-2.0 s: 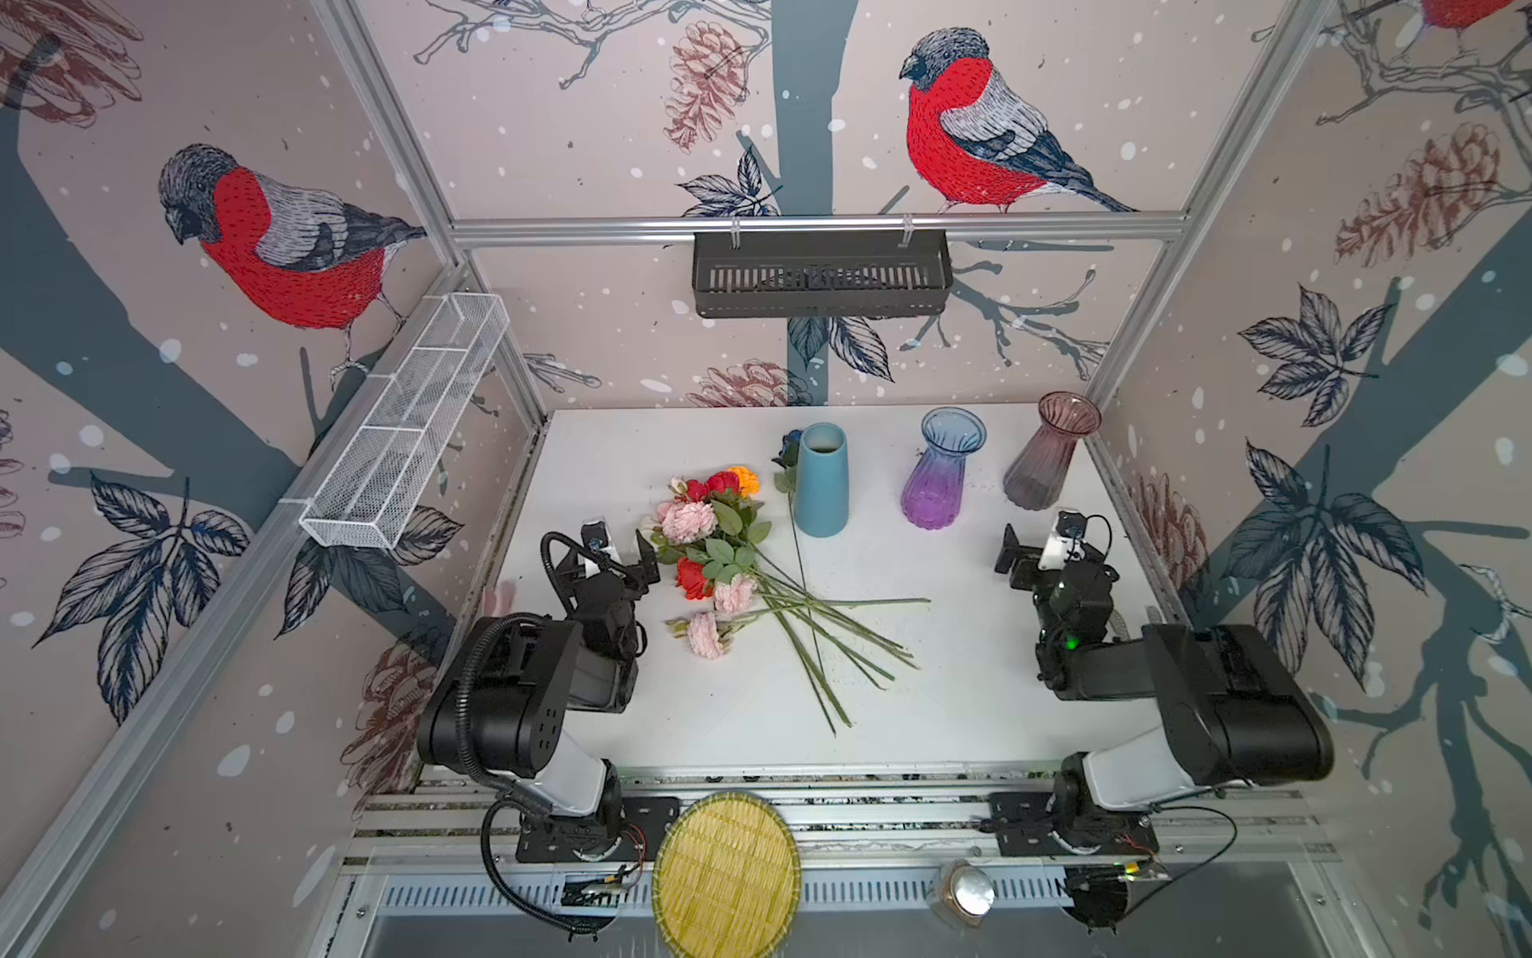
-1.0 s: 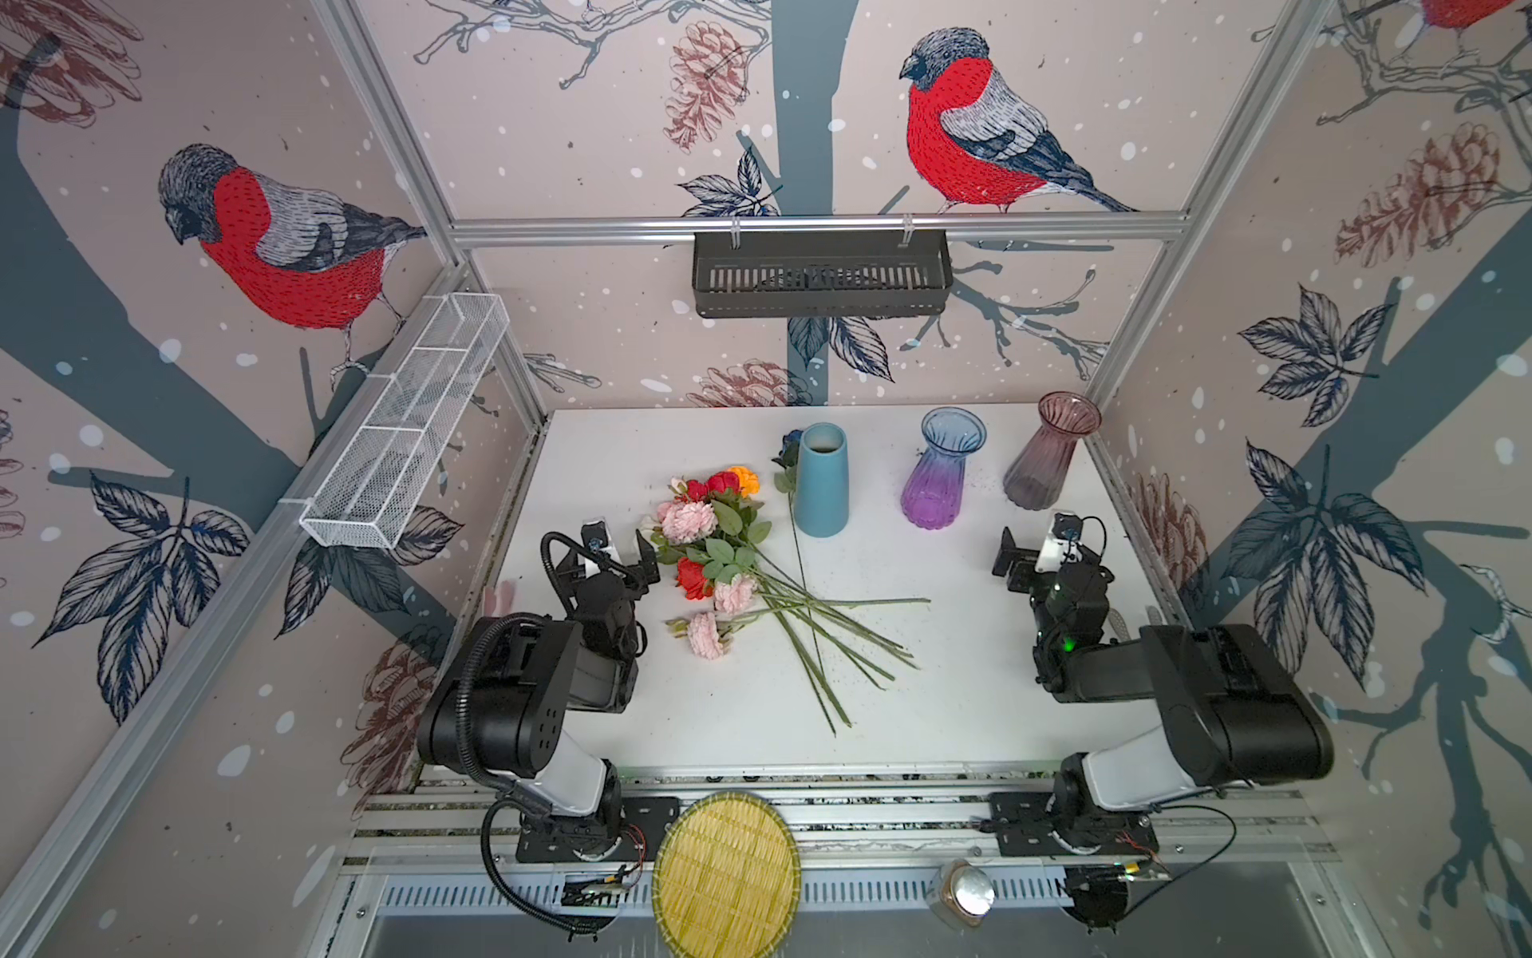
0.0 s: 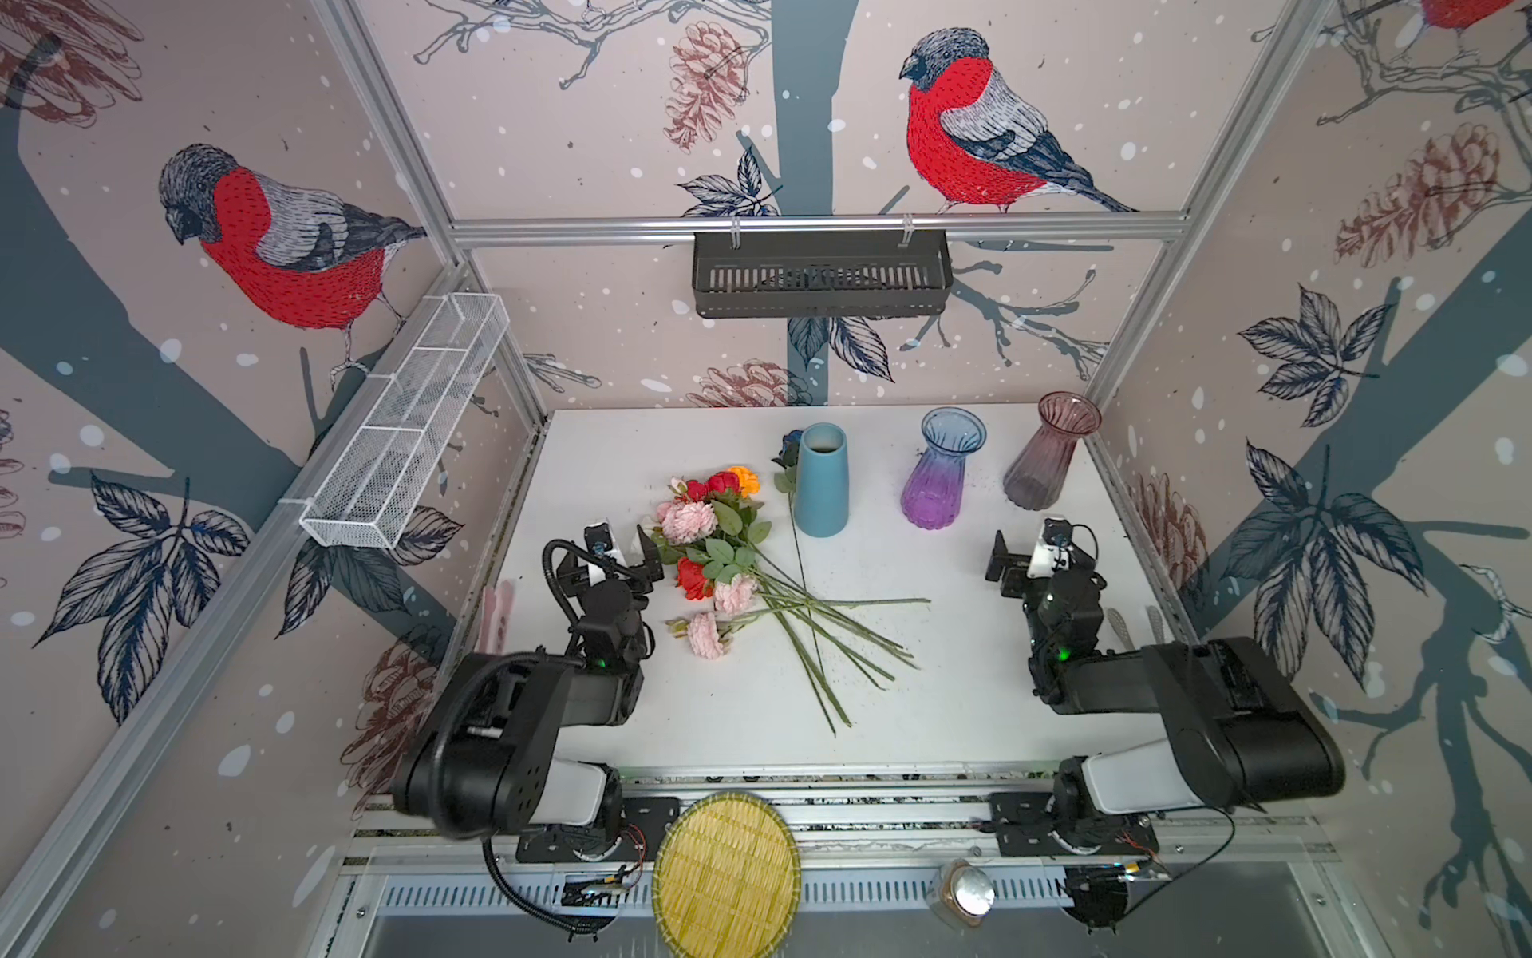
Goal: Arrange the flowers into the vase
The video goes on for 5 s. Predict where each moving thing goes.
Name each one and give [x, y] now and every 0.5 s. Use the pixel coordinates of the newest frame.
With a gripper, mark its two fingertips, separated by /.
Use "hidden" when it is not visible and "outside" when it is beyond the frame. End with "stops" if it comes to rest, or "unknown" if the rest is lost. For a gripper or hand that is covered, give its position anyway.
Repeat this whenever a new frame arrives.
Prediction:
smoky pink ribbed glass vase: [1049, 450] [1049, 450] [1049, 450] [1049, 450] [1047, 450] [1056, 479] [1001, 526] [922, 546] [912, 544] [917, 558] [919, 558]
robot's left gripper: [576, 542]/[638, 528] [708, 478]/[776, 486] [679, 533]/[737, 527] [724, 495]/[781, 506] [718, 499]/[776, 514] [718, 500]/[776, 516] [720, 509]/[777, 523] [709, 515]/[764, 521] [702, 520]/[757, 524] [707, 525]/[760, 527] [748, 547]/[781, 548]
robot's right gripper: [998, 533]/[1061, 539] [918, 488]/[971, 488] [954, 469]/[1011, 481] [1080, 417]/[1115, 452] [1076, 420]/[1095, 441] [1085, 456]/[1090, 461] [1044, 515]/[1049, 519] [960, 532]/[964, 536] [949, 526]/[953, 531] [943, 531]/[959, 544] [1004, 484]/[1035, 510]

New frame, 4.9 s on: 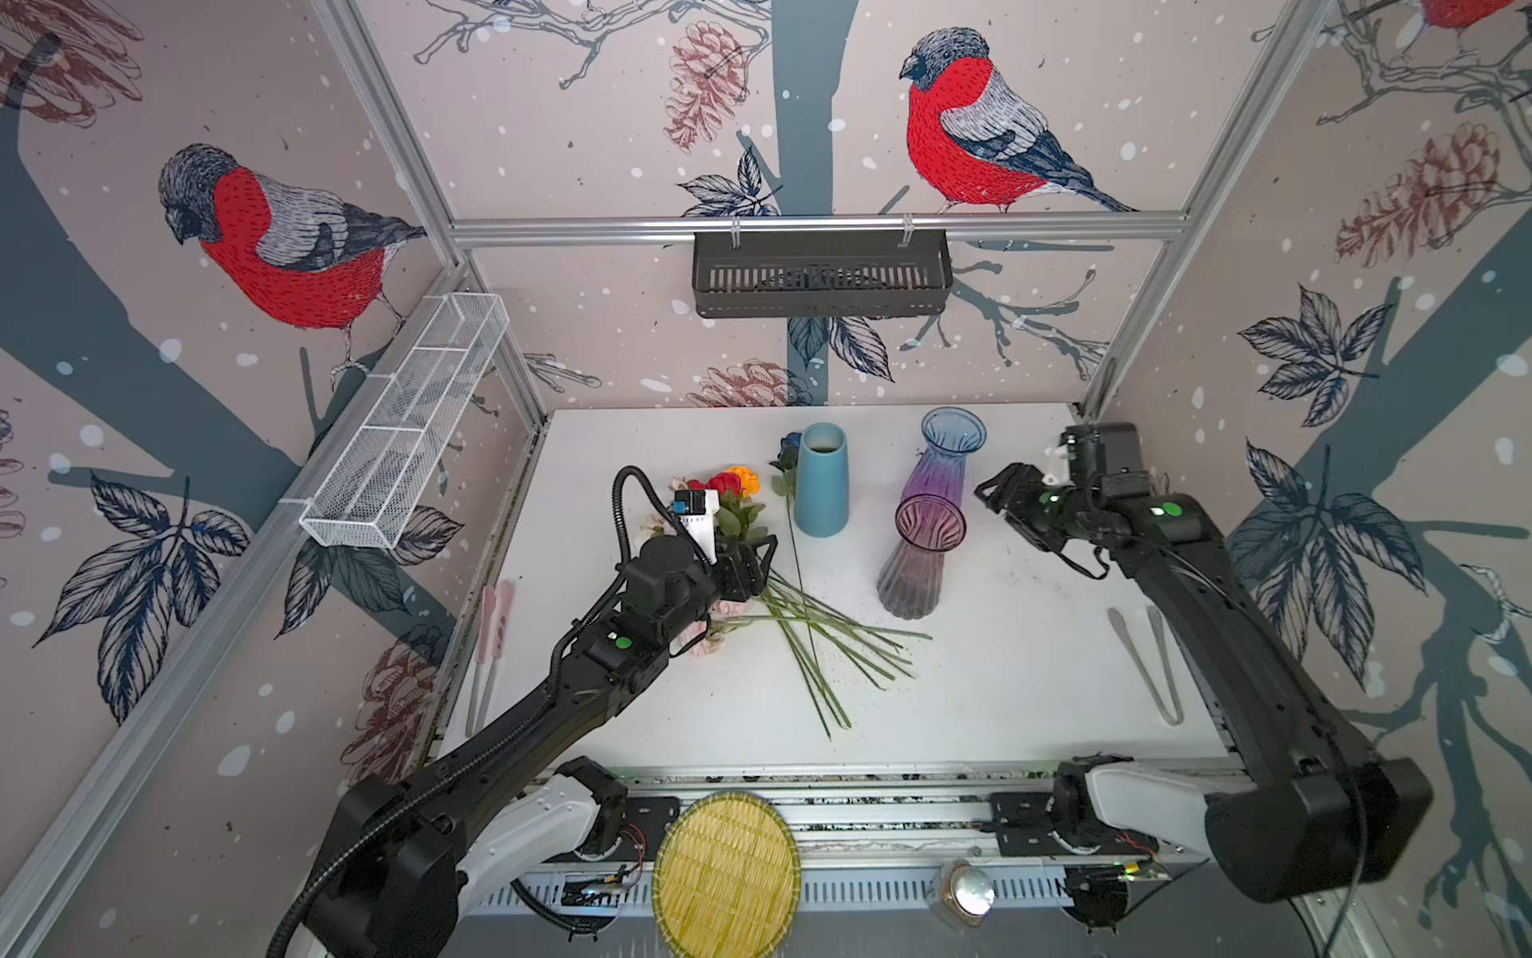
pink peony stem: [742, 560] [742, 560] [742, 560] [743, 560] [744, 560] [752, 550] [733, 525] [748, 387] [857, 347] [929, 420] [922, 434]
robot's left gripper: [737, 537]/[774, 539] [779, 585]/[797, 581] [788, 591]/[801, 584] [785, 588]/[801, 579] [789, 595]/[805, 585] [787, 594]/[798, 586] [776, 560]/[778, 559] [795, 446]/[798, 446] [897, 414]/[901, 417] [912, 430]/[943, 454] [860, 467]/[892, 488]
robot's right gripper: [976, 491]/[1004, 515] [1007, 555]/[1040, 579] [995, 567]/[1025, 590] [997, 567]/[1025, 590] [1002, 563]/[1030, 586] [1009, 560]/[1036, 583] stops

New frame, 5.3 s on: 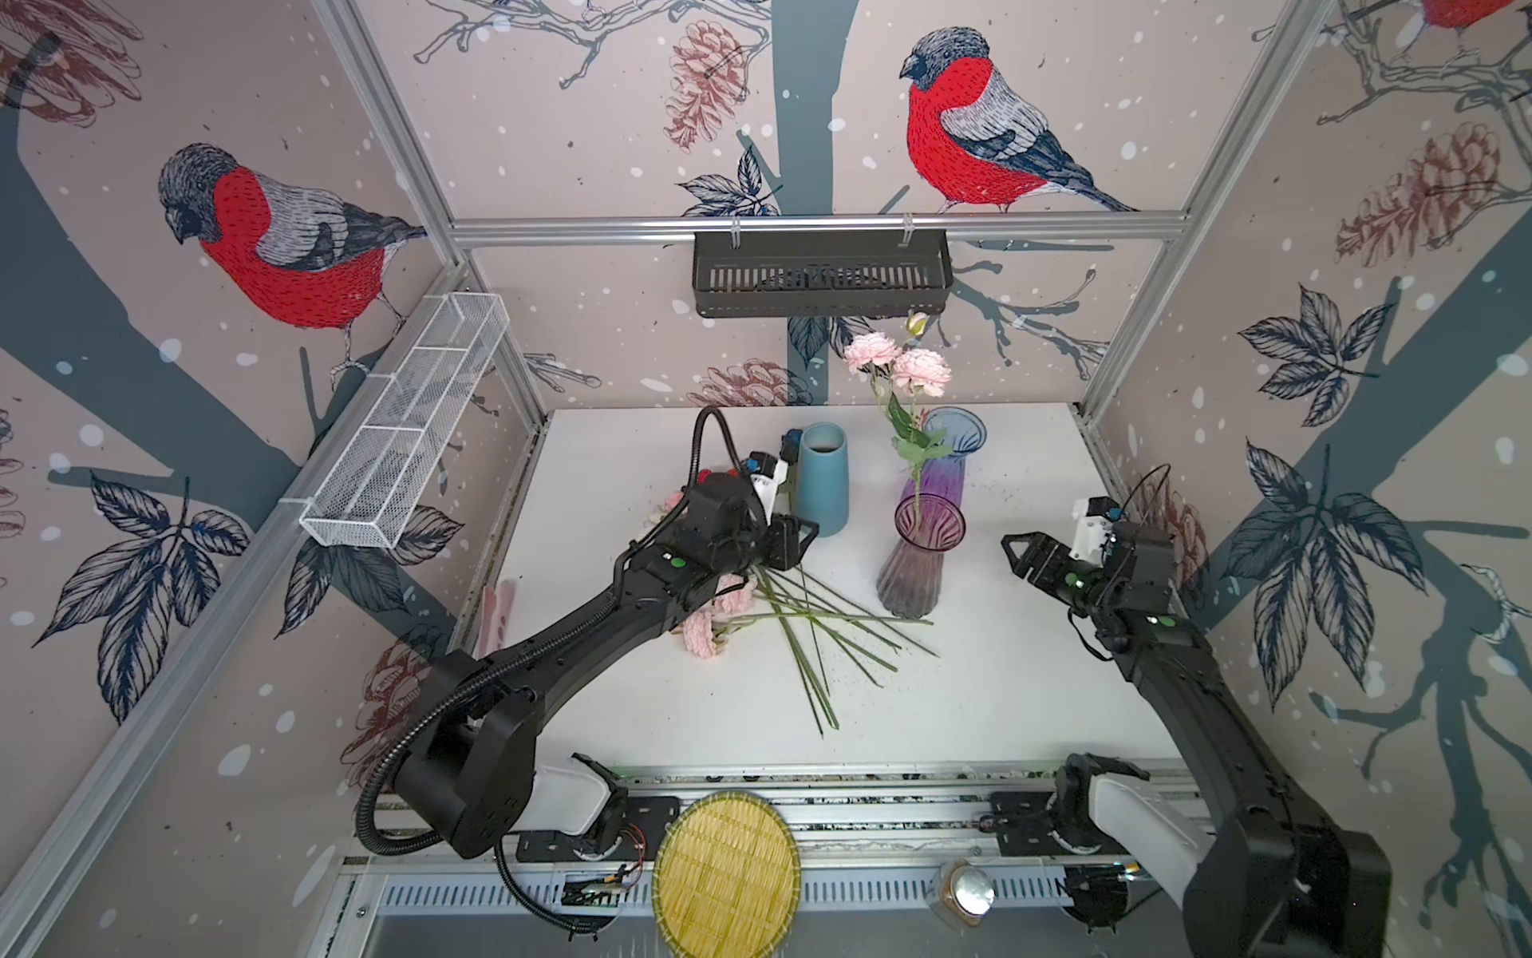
red rose: [780, 546] [780, 546] [780, 546] [764, 515] [747, 466] [761, 398] [821, 429] [872, 448] [989, 392] [1093, 341] [1080, 329]
robot's left gripper: [795, 523]/[819, 528] [780, 567]/[795, 559] [784, 565]/[798, 554] [773, 541]/[774, 540] [740, 476]/[741, 475] [765, 436]/[767, 437] [815, 483]/[816, 486] [841, 506]/[843, 510] [795, 459]/[830, 490] [715, 448]/[747, 456] [717, 451]/[747, 458]
robot's right gripper: [1005, 540]/[1036, 559] [998, 543]/[1030, 562] [1005, 541]/[1040, 560] [1009, 538]/[1045, 557] [1013, 519]/[1051, 535] [941, 496]/[977, 480] [822, 558]/[841, 522] [828, 544]/[829, 541] [901, 487]/[904, 485] [997, 412]/[1002, 412] [992, 381]/[997, 381]

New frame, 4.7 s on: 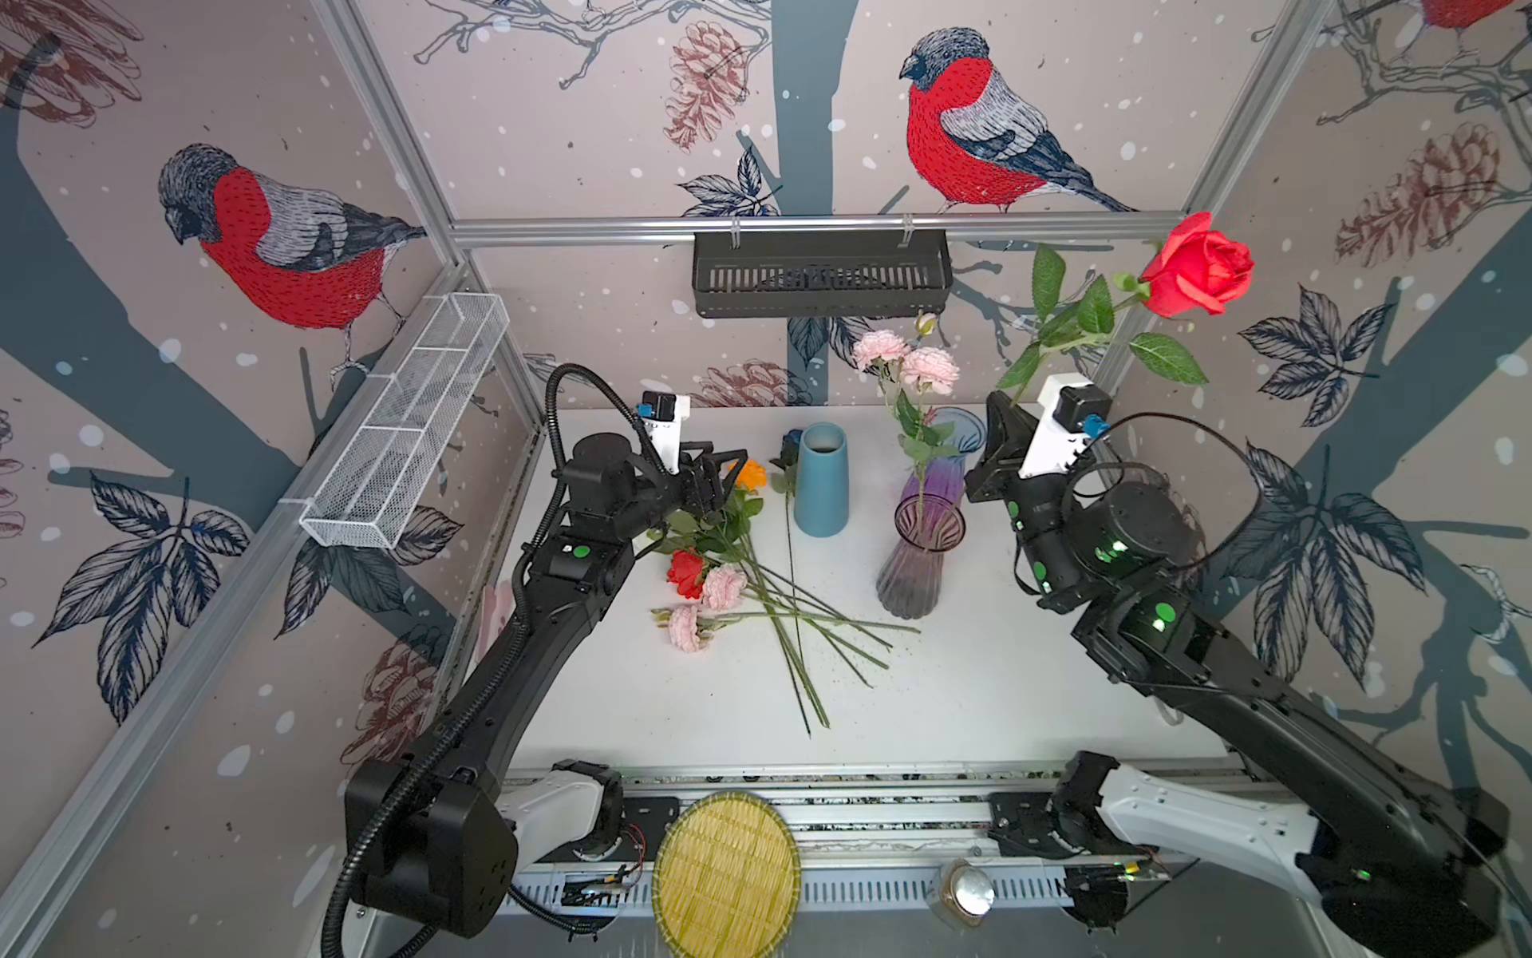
red rose: [1106, 331] [1063, 328] [1001, 419] stops
blue rose: [797, 522] [797, 522] [797, 522] [797, 522] [797, 522] [797, 522] [797, 522] [795, 522] [792, 522] [782, 503] [759, 463]
robot's left gripper: [713, 445]/[745, 454] [719, 452]/[749, 459] [721, 456]/[750, 462] [727, 464]/[752, 468] [733, 479]/[753, 479] [758, 479]/[779, 488] [761, 488]/[776, 489] [734, 472]/[743, 471] [733, 472]/[742, 470] [736, 476]/[746, 473] [751, 478]/[759, 475]
robot's right gripper: [991, 396]/[996, 395] [980, 391]/[985, 391] [932, 418]/[990, 420] [972, 457]/[1031, 468] [859, 509]/[911, 505] [805, 585]/[849, 570] [771, 607]/[804, 601] [777, 587]/[798, 586] [779, 592]/[795, 591] [788, 592]/[790, 591] [785, 531]/[787, 531]

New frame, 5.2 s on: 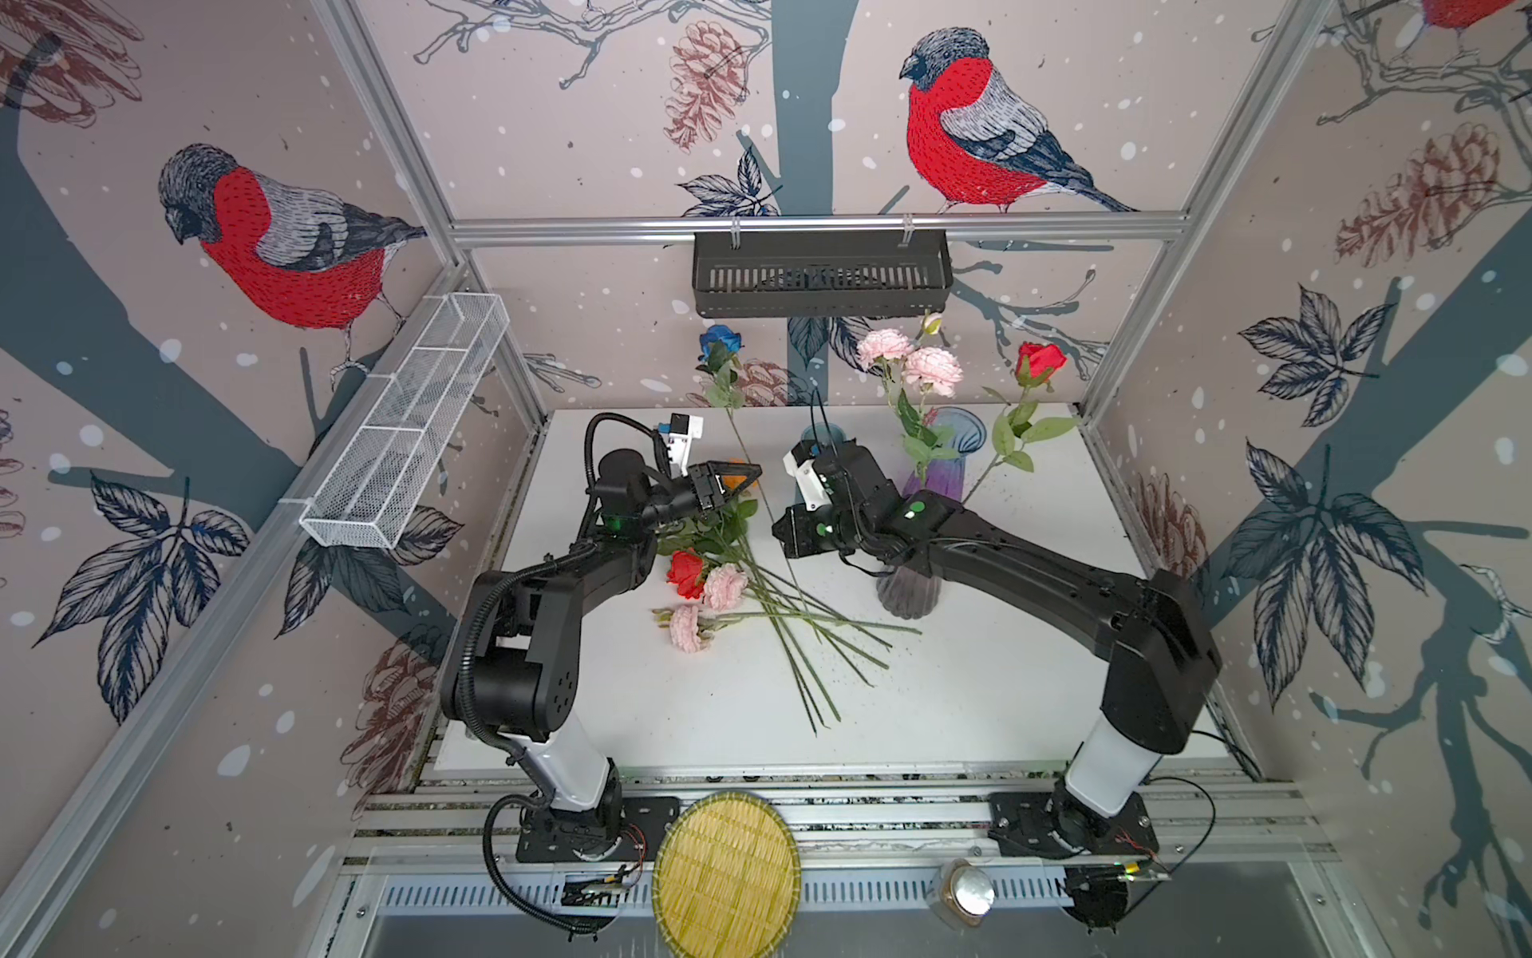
blue rose: [747, 445] [755, 422] [833, 400] [861, 427] [875, 424] [918, 390] [1091, 284] [1144, 299] [1066, 347] [994, 399] [1008, 402]
robot's left gripper: [756, 474]/[761, 470] [752, 461]/[752, 460] [829, 481]/[831, 482] [841, 504]/[843, 506] [853, 512]/[854, 513] [844, 497]/[863, 519] [826, 516]/[846, 536] stops
robot's right gripper: [773, 531]/[775, 530] [758, 536]/[775, 532] [817, 498]/[835, 488] [866, 470]/[883, 459] [840, 483]/[852, 475] [849, 458]/[850, 457] [1025, 342]/[1028, 341] [1048, 360]/[1052, 360] [1007, 394]/[1010, 394] [951, 428]/[984, 428] [984, 410]/[1019, 409]

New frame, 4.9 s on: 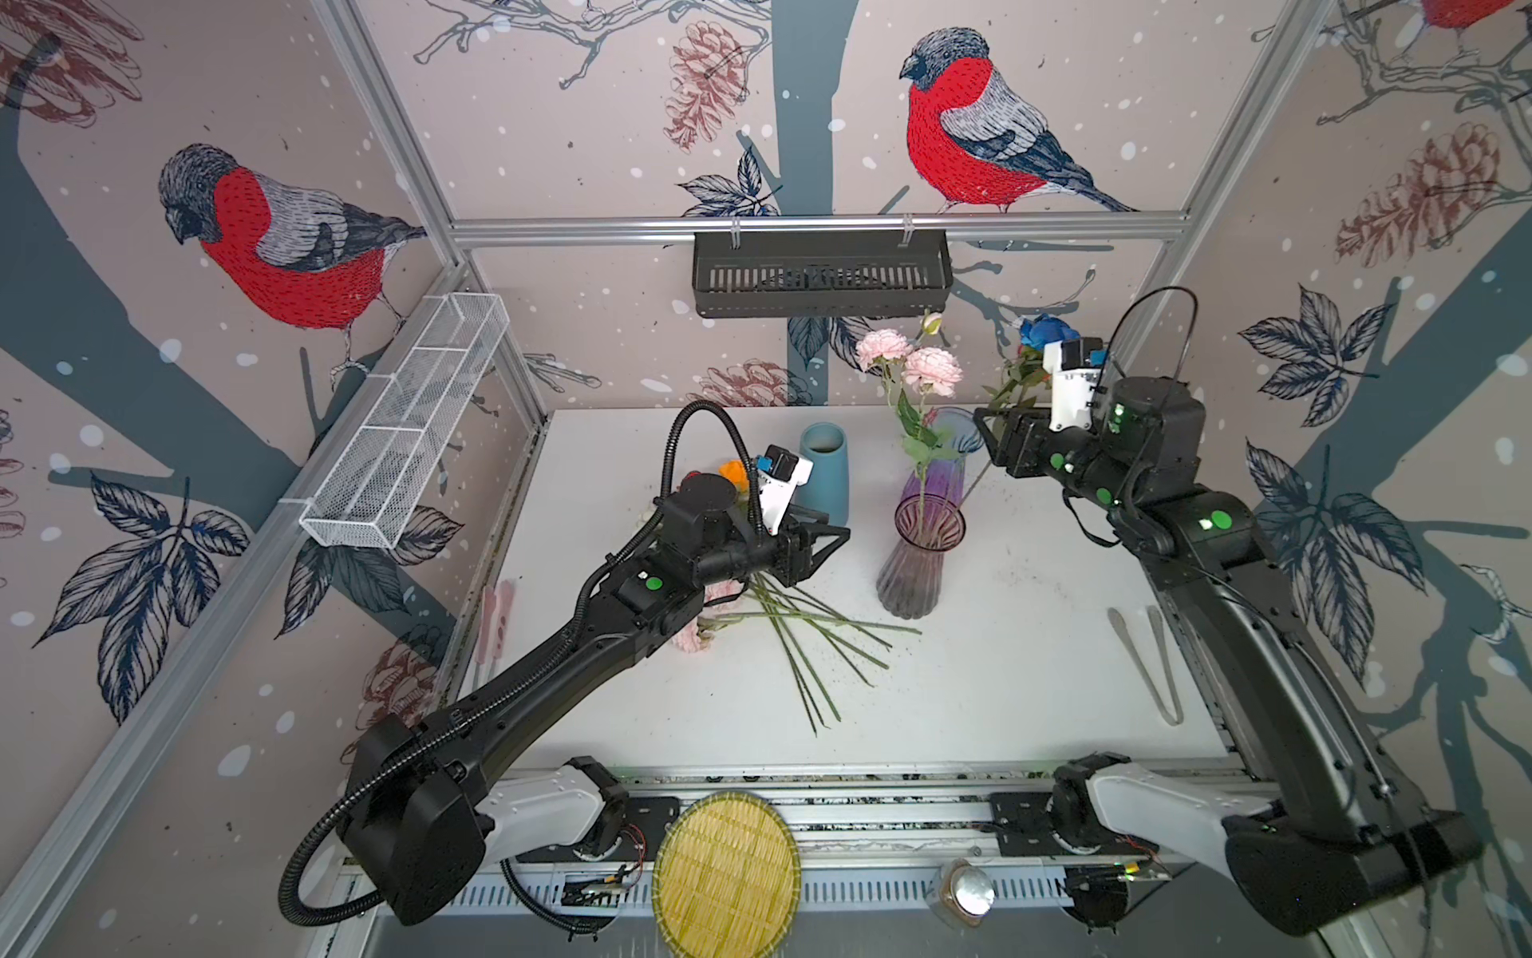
pink peony stem: [742, 613] [742, 613] [742, 613] [742, 613] [742, 613] [742, 609] [742, 603] [742, 602] [742, 598] [735, 589] [730, 582]
robot's left gripper: [830, 519]/[849, 534] [832, 519]/[851, 533] [812, 510]/[832, 519] [730, 556]/[747, 553] [745, 619]/[757, 604] [760, 628]/[769, 611] [761, 610]/[762, 608] [759, 612]/[768, 597] [754, 616]/[766, 598] [749, 596]/[749, 595] [741, 564]/[753, 552]
robot's right gripper: [976, 413]/[1011, 413] [994, 408]/[1025, 402] [826, 522]/[847, 499] [803, 579]/[823, 555] [817, 565]/[839, 542] [833, 562]/[854, 539] [840, 559]/[862, 537] stops

